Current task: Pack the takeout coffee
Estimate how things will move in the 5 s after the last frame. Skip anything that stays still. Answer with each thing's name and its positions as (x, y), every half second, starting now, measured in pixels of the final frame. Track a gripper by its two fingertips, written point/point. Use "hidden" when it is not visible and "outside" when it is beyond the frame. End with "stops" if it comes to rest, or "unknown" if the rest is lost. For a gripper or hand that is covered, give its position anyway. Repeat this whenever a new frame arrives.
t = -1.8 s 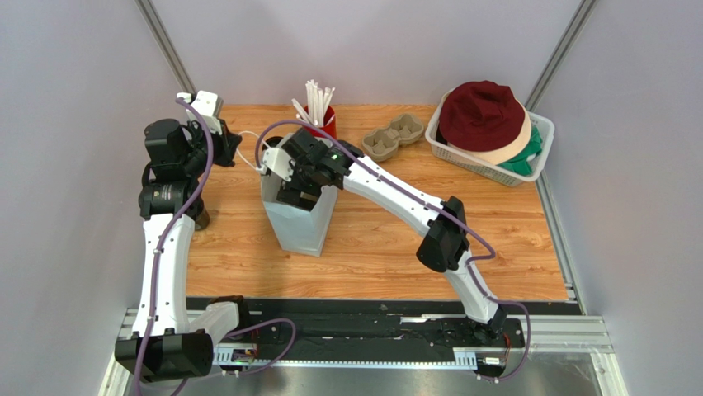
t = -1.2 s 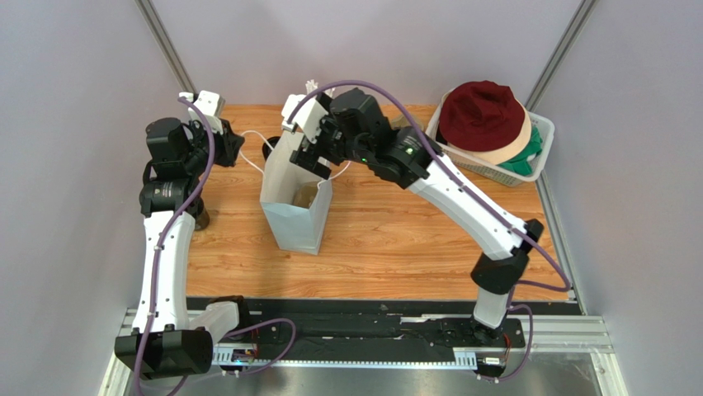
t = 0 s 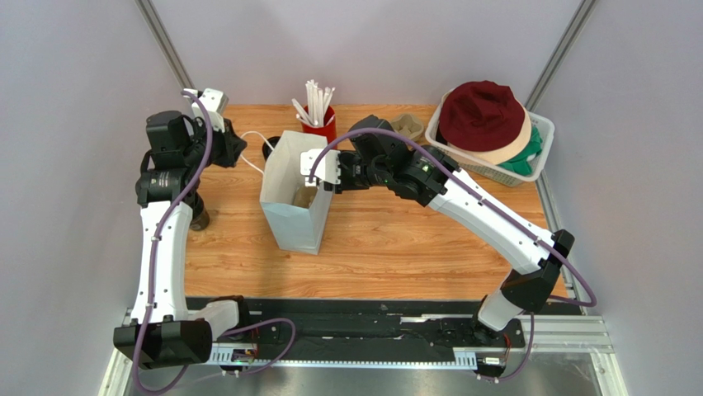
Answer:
white paper bag: (297, 193) (297, 191) (329, 177) (349, 189) (354, 190) (356, 201) (355, 214) (353, 198) (365, 202) (366, 196) (368, 210)
brown pulp cup carrier: (303, 204) (303, 204) hidden (357, 210) (351, 195) (349, 197) hidden (346, 196) hidden hidden hidden
robot's left gripper: (242, 142)/(245, 142) (248, 137)/(248, 137) (281, 108)/(281, 108) (320, 144)/(320, 144) (325, 123)/(325, 123) (348, 157)/(348, 157) (354, 184)/(354, 184) (347, 160)/(347, 160) (322, 145)/(322, 145) (315, 145)/(315, 145) (313, 144)/(313, 144)
robot's right gripper: (337, 176)/(337, 165) (339, 169)/(339, 169) (367, 140)/(367, 140) (395, 188)/(395, 188) (401, 202)/(401, 202) (408, 252)/(408, 252) (410, 271)/(410, 271) (406, 227)/(406, 227) (402, 174)/(402, 174) (399, 170)/(399, 170) (410, 150)/(410, 150)

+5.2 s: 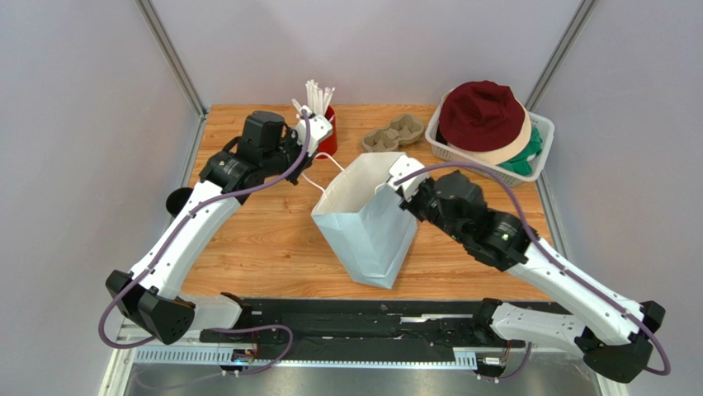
white paper bag: (368, 219) (355, 199) (357, 203) (357, 205) (345, 204) (345, 221) (339, 229) (334, 218) (330, 198) (335, 192) (353, 199)
brown pulp cup carrier: hidden (361, 211) (360, 211) (359, 211) hidden hidden hidden hidden (322, 200) (326, 195) hidden
robot's left gripper: (311, 163)/(311, 163) (307, 136)/(307, 136) (313, 128)/(313, 128) (317, 149)/(317, 149) (320, 141)/(320, 141) (334, 183)/(334, 183) (330, 204)/(330, 204) (325, 191)/(325, 191) (311, 156)/(311, 156) (300, 137)/(300, 137) (310, 137)/(310, 137)
robot's right gripper: (402, 187)/(402, 187) (401, 173)/(401, 173) (405, 167)/(405, 167) (404, 197)/(404, 197) (401, 237)/(401, 237) (402, 272)/(402, 272) (391, 282)/(391, 282) (386, 258)/(386, 258) (379, 210)/(379, 210) (379, 182)/(379, 182) (404, 164)/(404, 164)

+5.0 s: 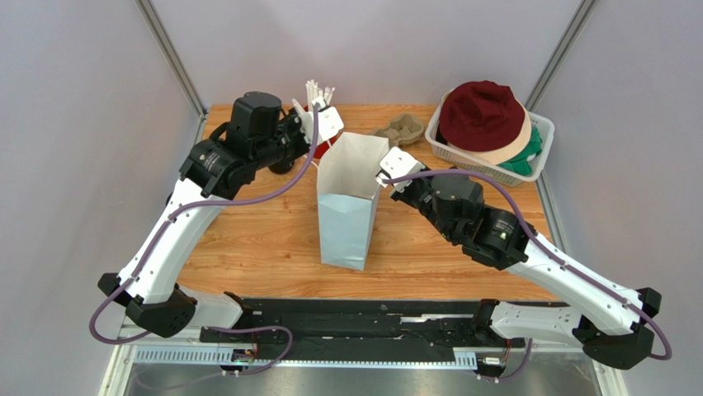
white paper bag: (351, 200) (386, 188) (418, 194) (456, 194) (451, 199) (451, 200) (451, 200) (452, 199) (454, 199) (459, 199) (465, 200)
brown pulp cup carrier: hidden (390, 200) hidden (456, 206) (448, 207) (448, 207) (448, 207) (449, 207) (450, 207) stops
robot's left gripper: (308, 136)/(308, 136) (339, 135)/(339, 135) (393, 130)/(393, 130) (420, 135)/(420, 135) (424, 123)/(430, 151) (361, 87)/(381, 125) (228, 154)/(258, 180) (225, 185)/(256, 202) stops
robot's right gripper: (402, 165)/(402, 165) (435, 157)/(435, 157) (478, 169)/(478, 169) (507, 173)/(508, 173) (501, 186)/(532, 175) (471, 180)/(511, 150) (382, 229)/(392, 194) (380, 213)/(392, 184) (398, 211)/(407, 184) (415, 212)/(423, 185) (425, 215)/(430, 188)

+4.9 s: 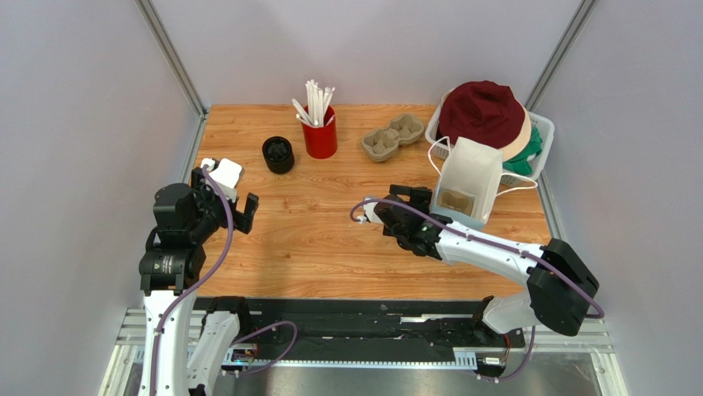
robot's left gripper: (224, 187)/(257, 202) (223, 187)/(255, 202) (202, 179)/(236, 195) (173, 186)/(206, 187) (152, 187)/(177, 182) (156, 189)/(173, 185) (158, 197)/(175, 193) (162, 199)/(174, 196) (166, 200)/(173, 198) (169, 199)/(172, 198) (172, 199)/(172, 199)
robot's right gripper: (419, 216)/(424, 188) (429, 209)/(437, 181) (370, 200)/(387, 168) (369, 222)/(384, 192) (367, 226)/(382, 197) stops

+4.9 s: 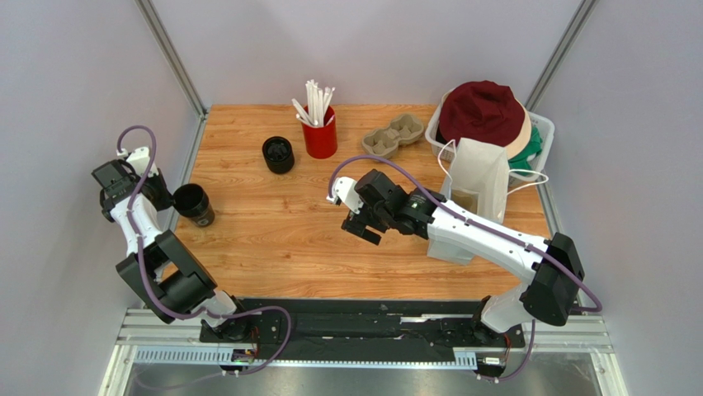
translucent brown cup: (193, 204) (193, 202) (192, 197) (187, 184) (200, 169) (269, 173) (321, 193) (350, 208) (355, 213) stops
robot's left gripper: (172, 199)/(172, 199) (173, 196)/(173, 196) (173, 195)/(173, 195) (164, 179)/(164, 179) (177, 161)/(177, 161) (260, 160)/(260, 160) (324, 176)/(324, 176) (349, 190)/(349, 190) (351, 197)/(351, 197) (348, 192)/(353, 197) (316, 160)/(335, 175)
robot's right gripper: (366, 231)/(379, 202) (366, 231)/(378, 202) (366, 232)/(378, 202) (366, 232)/(378, 202) (368, 228)/(381, 198) (391, 197)/(412, 168) (396, 221)/(413, 193) stops

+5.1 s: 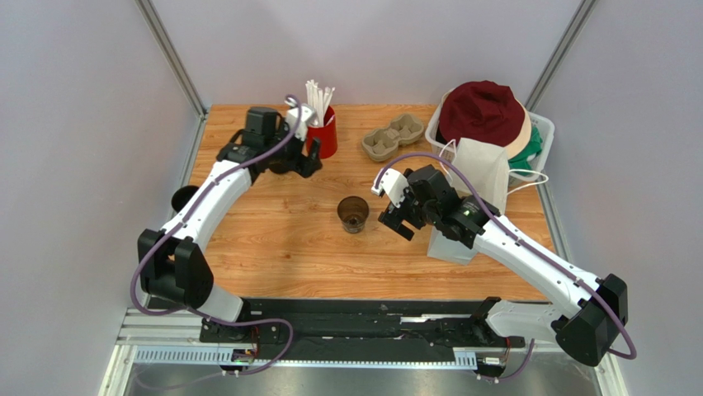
robot's left gripper: (302, 153)/(322, 166) (262, 155)/(283, 160) (257, 146)/(277, 149) (258, 150)/(275, 152) (262, 136)/(278, 140) (264, 132)/(278, 139) (260, 134)/(272, 141) (265, 142)/(273, 147) (267, 144)/(272, 147) (268, 144)/(271, 146) (268, 139)/(269, 139)

